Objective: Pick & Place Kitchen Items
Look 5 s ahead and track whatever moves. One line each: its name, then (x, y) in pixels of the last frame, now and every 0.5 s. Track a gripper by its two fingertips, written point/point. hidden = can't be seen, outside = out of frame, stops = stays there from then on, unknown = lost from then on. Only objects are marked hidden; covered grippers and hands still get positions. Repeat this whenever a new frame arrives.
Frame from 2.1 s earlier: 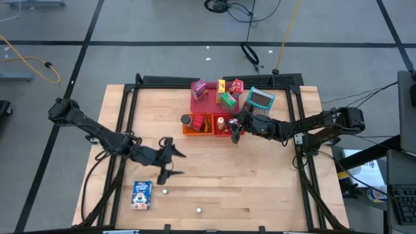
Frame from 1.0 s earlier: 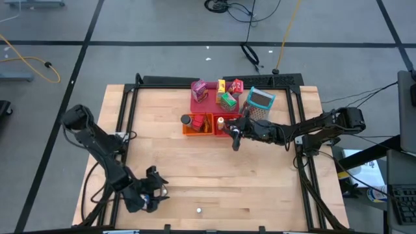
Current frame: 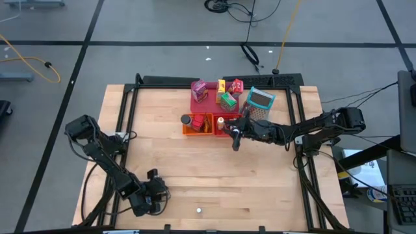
small white cap-like object: (165, 191) hidden hidden (197, 152) (208, 136) (216, 127) (220, 122) hidden hidden hidden hidden
robot's left gripper: (168, 189)/(168, 194) (171, 189)/(171, 191) (184, 171)/(184, 173) (200, 150)/(201, 153) (210, 133)/(211, 135) (218, 126)/(219, 128) (222, 122)/(223, 125) (222, 121)/(223, 124) (221, 119)/(223, 125) (220, 125)/(221, 132) (208, 153)/(207, 161)

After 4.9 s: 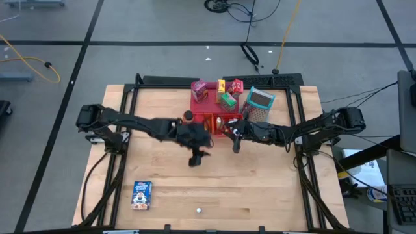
small white cap-like object: (199, 210) (199, 210) (199, 210) (199, 210) (199, 210) (199, 210) (202, 207) (204, 195) (207, 166) (211, 136) (217, 125)
robot's left gripper: (211, 146)/(210, 154) (203, 177)/(200, 185) (201, 196)/(198, 206) (200, 206)/(197, 215) (200, 205)/(198, 214) (202, 206)/(200, 215) (202, 207)/(202, 209) (204, 198)/(203, 200) (208, 166)/(208, 168) (212, 133)/(212, 135) (219, 124)/(219, 126)

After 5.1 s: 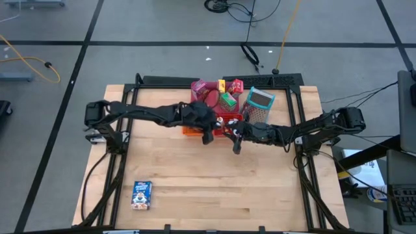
small white cap-like object: (218, 124) (220, 125) hidden hidden hidden (221, 134) stops
robot's left gripper: (219, 124)/(220, 126) (221, 125)/(221, 127) (221, 125)/(222, 127) (221, 122)/(222, 125) (219, 119)/(221, 126) (207, 136)/(208, 144) (188, 155)/(191, 163) (169, 170)/(174, 177) (151, 192)/(158, 197) (134, 199)/(141, 202) (132, 196)/(139, 199)

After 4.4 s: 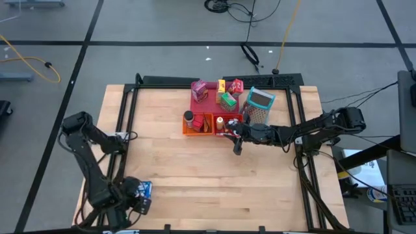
blue cereal box: (141, 195) (141, 195) (141, 195) (141, 195) (142, 195) (143, 195) (145, 194) (149, 193) (153, 192) stops
robot's left gripper: (135, 199)/(143, 202) (133, 196)/(140, 199) (130, 194)/(138, 197) (124, 193)/(132, 195) (131, 192)/(138, 194) (130, 190)/(138, 192) (138, 188)/(141, 189) (141, 187)/(141, 187) (145, 181)/(145, 181) (147, 180)/(148, 181) (147, 176)/(155, 180)

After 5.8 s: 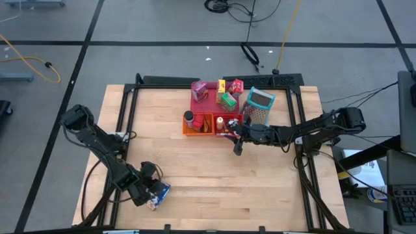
blue cereal box: (156, 194) (159, 190) (169, 170) (180, 140) (186, 114) (194, 99) (201, 95) (203, 96) (204, 99) (202, 102) (199, 103)
robot's left gripper: (153, 182)/(158, 185) (158, 180)/(158, 180) (169, 162)/(169, 162) (179, 134)/(179, 134) (185, 106)/(185, 106) (193, 91)/(193, 91) (200, 90)/(200, 90) (201, 89)/(201, 89) (199, 87)/(202, 89) (200, 88)/(203, 91) (195, 106)/(197, 110)

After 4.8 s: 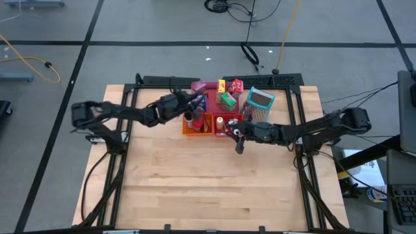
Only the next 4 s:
robot's left gripper: (200, 95)/(203, 98) (181, 120)/(182, 125) (168, 135)/(169, 140) (158, 135)/(160, 139) (159, 142)/(160, 147) stops
robot's right gripper: (225, 133)/(227, 127) (243, 130)/(245, 124) (258, 128)/(260, 121) (265, 129)/(267, 123) (261, 134)/(263, 127) stops

